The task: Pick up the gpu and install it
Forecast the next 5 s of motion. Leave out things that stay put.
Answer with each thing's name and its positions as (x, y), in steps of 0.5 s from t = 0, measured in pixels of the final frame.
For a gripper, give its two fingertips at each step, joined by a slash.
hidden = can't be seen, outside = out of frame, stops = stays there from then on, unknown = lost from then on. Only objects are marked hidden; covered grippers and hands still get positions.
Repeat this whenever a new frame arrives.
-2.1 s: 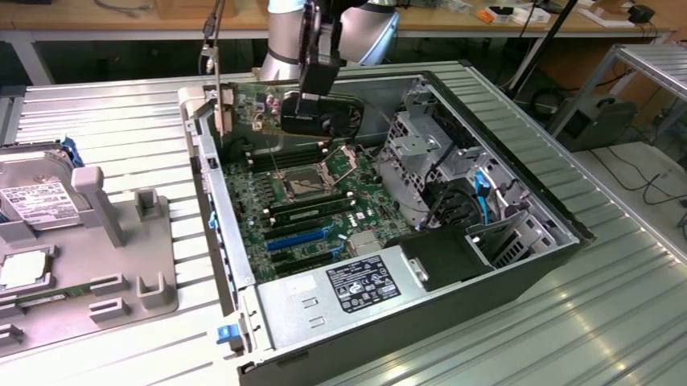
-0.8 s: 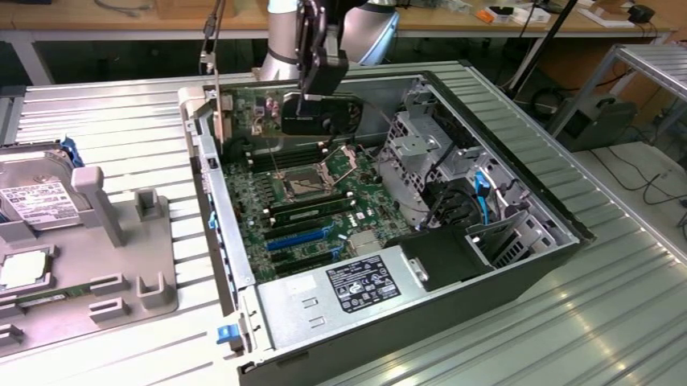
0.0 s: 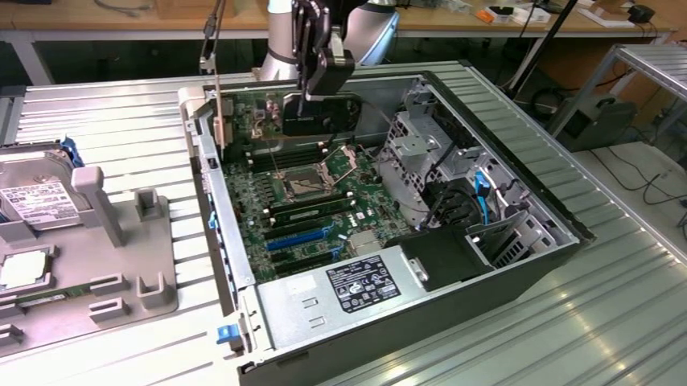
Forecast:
green graphics card with black cooler: (288, 114) (288, 114) (289, 115) (292, 116) (301, 116) (305, 116) (306, 117) (307, 118) (308, 120) (308, 122) (307, 126)
black robot gripper: (299, 116)/(299, 108) (300, 116)/(299, 108) (302, 116)/(301, 109) (306, 117)/(305, 109) (315, 116)/(313, 109) (319, 116)/(316, 109) (320, 117)/(318, 110) (321, 118)/(319, 111) (322, 120)/(320, 112) (322, 122)/(320, 115) (321, 126)/(319, 119)

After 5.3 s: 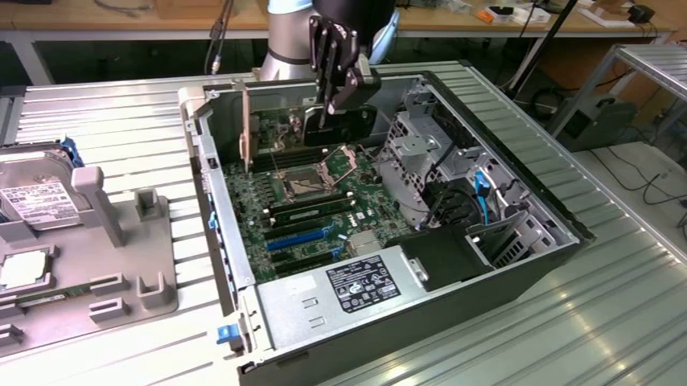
green graphics card with black cooler: (307, 129) (307, 130) (306, 131) (306, 134) (305, 137) (305, 140) (305, 142) (305, 143) stops
black robot gripper: (321, 129)/(319, 121) (321, 130)/(318, 123) (320, 131)/(318, 124) (320, 134)/(318, 126) (319, 137)/(317, 129) (319, 140)/(317, 132) (319, 142)/(316, 134) (318, 143)/(316, 136) stops

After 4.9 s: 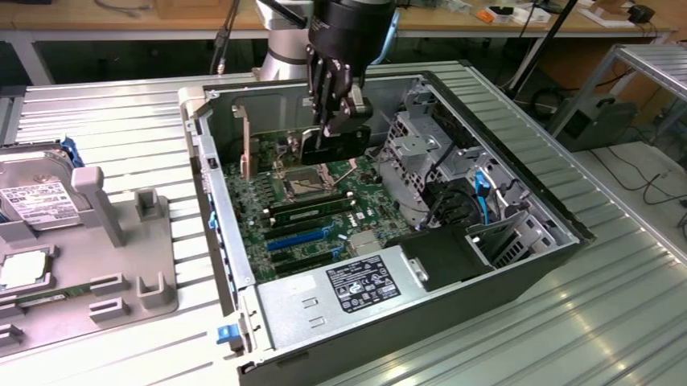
green graphics card with black cooler: (304, 148) (304, 149) (304, 151) (304, 153) (303, 155) (303, 157) (303, 157) (303, 160) (303, 164) (304, 168) (304, 172)
black robot gripper: (318, 148)/(316, 140) (318, 149)/(316, 142) (317, 151)/(315, 144) (317, 153)/(315, 146) (316, 156)/(314, 149) (316, 158)/(313, 150) (316, 158)/(313, 150) (316, 161)/(314, 153) (316, 164)/(314, 157) (316, 168)/(314, 161) (317, 172)/(315, 165)

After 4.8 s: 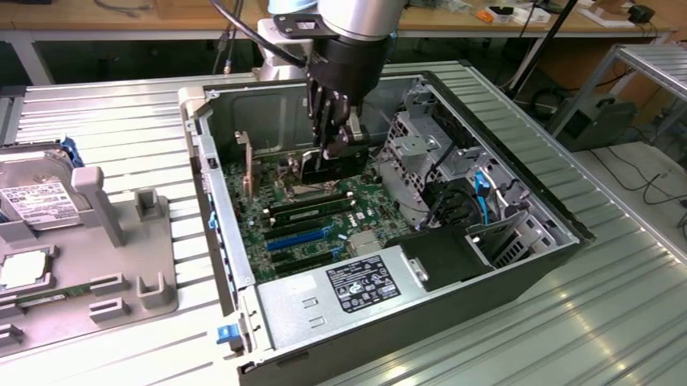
green graphics card with black cooler: (304, 170) (304, 175) (304, 180) (305, 185) (305, 190) (305, 192) (304, 195) (304, 198) (304, 200) (306, 207) (306, 210)
black robot gripper: (317, 170)/(315, 163) (317, 175)/(315, 168) (317, 180)/(315, 173) (317, 185)/(315, 177) (317, 190)/(315, 182) (317, 192)/(315, 185) (316, 195)/(314, 188) (316, 198)/(313, 190) (316, 200)/(314, 192) (317, 206)/(315, 198) (318, 209)/(316, 202)

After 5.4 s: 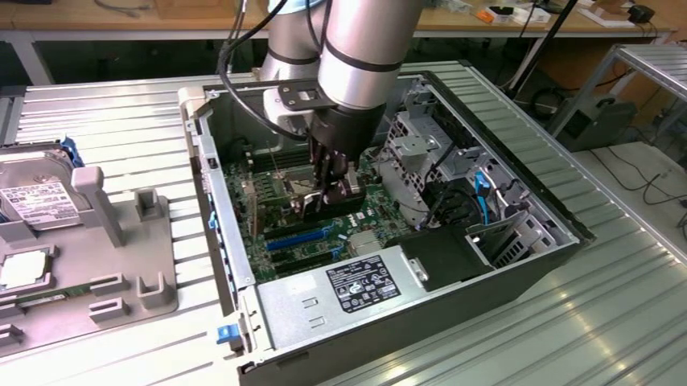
green graphics card with black cooler: (306, 212) (305, 213) (304, 213) (304, 213) (300, 216) (296, 219) (292, 222) (289, 224) stops
black robot gripper: (318, 211)/(316, 204) (317, 212)/(315, 204) (316, 212)/(314, 204) (316, 212)/(313, 205) (312, 216)/(309, 208) (308, 219)/(306, 212) (304, 222)/(302, 215) (301, 226)/(298, 218) stops

